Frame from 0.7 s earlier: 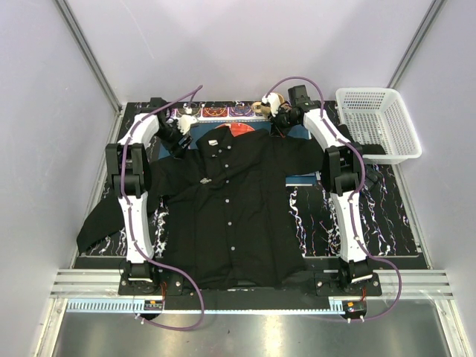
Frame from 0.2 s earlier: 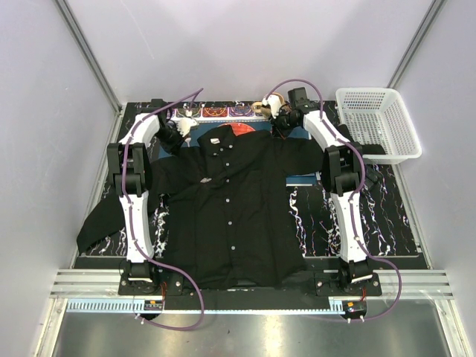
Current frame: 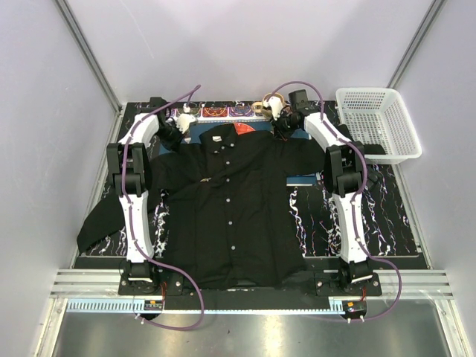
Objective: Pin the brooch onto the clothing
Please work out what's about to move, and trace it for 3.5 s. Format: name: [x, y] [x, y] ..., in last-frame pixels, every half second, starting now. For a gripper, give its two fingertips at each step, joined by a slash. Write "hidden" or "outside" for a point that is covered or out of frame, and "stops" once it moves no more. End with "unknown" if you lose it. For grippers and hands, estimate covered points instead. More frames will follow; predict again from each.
black button-up shirt: [228, 201] [229, 197] [231, 193] stops
white flower brooch: [205, 180] [207, 176] [209, 171] stops
robot's left gripper: [178, 152]/[178, 152] [174, 137]/[174, 137] [172, 134]/[172, 134] [153, 131]/[166, 139] [139, 177]/[150, 181] [129, 179]/[141, 184] [134, 144]/[154, 153] [145, 112]/[169, 118]
robot's right gripper: [275, 137]/[275, 137] [281, 129]/[281, 129] [284, 128]/[286, 126] [274, 142]/[288, 130] [269, 194]/[272, 188] [281, 207]/[284, 202] [278, 165]/[293, 151] [282, 120]/[301, 116]

